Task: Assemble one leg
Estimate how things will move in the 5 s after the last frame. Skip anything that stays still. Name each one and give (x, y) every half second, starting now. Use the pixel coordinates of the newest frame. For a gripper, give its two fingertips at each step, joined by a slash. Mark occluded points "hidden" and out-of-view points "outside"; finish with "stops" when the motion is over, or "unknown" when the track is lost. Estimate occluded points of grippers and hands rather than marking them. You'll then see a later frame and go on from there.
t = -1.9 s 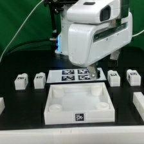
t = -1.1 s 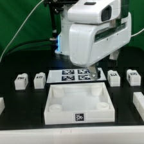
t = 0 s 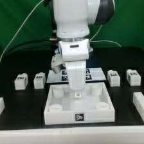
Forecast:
white square tabletop: (79, 104) (80, 104) (84, 106) (93, 109) (103, 112) (108, 113) stops
gripper: (78, 95)/(76, 85) (77, 95)/(76, 86) (77, 91)/(77, 90) (77, 91)/(77, 90) (97, 97)/(97, 96) (102, 98)/(101, 97) (102, 100)/(101, 96) (103, 104)/(99, 93) (104, 98)/(102, 88) (120, 70)/(129, 63) (124, 69)/(143, 64)

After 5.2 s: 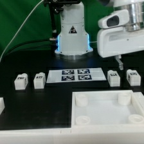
white table leg with tags: (134, 78) (134, 78) (134, 78) (134, 78) (134, 78) (134, 78) (133, 75) (128, 65) (124, 58) (125, 58) (126, 58)
gripper: (124, 69)/outside (128, 69)/outside (126, 70)/outside (126, 75)/outside (125, 77)/outside (130, 77)/(139, 76) (129, 77)/(138, 76) (122, 61)/(132, 59) (116, 57)/(127, 54) (122, 48)/(136, 46) (117, 53)/(131, 52)

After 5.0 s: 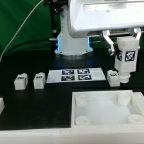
white table leg with tags: (126, 58) (134, 79) (139, 94) (140, 99) (137, 100) (137, 104) (136, 104) stops
gripper: (117, 53)/(131, 52) (124, 79)/(137, 77) (132, 88)/outside (132, 94)/outside (129, 95)/(142, 92) (129, 99)/(141, 97) (122, 101)/outside (121, 101)/outside (117, 93)/outside (124, 93)/outside (131, 96)/outside

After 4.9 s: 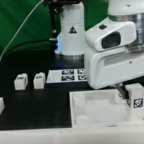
white table leg with tags: (135, 104) (136, 104) (137, 105) (137, 105) (138, 106) stops
gripper: (128, 97)/outside (132, 96)/outside (129, 97)/outside (129, 95)/(138, 100) (130, 94)/(136, 100) (123, 95)/outside (123, 102)/outside (131, 100)/outside (132, 99)/(142, 104) (134, 98)/(141, 105) (126, 99)/outside

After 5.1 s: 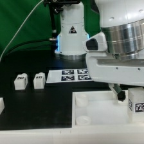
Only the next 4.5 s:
white square tabletop: (109, 112) (109, 112) (109, 112) (109, 112) (109, 112) (109, 112) (109, 112) (109, 112) (109, 111) (108, 109)
gripper: (124, 100)/outside (120, 103)/outside (129, 102)/outside (129, 100)/(139, 104) (134, 98)/(136, 104) (127, 96)/outside (121, 99)/outside (127, 100)/outside (132, 98)/(142, 103) (136, 96)/(137, 103)

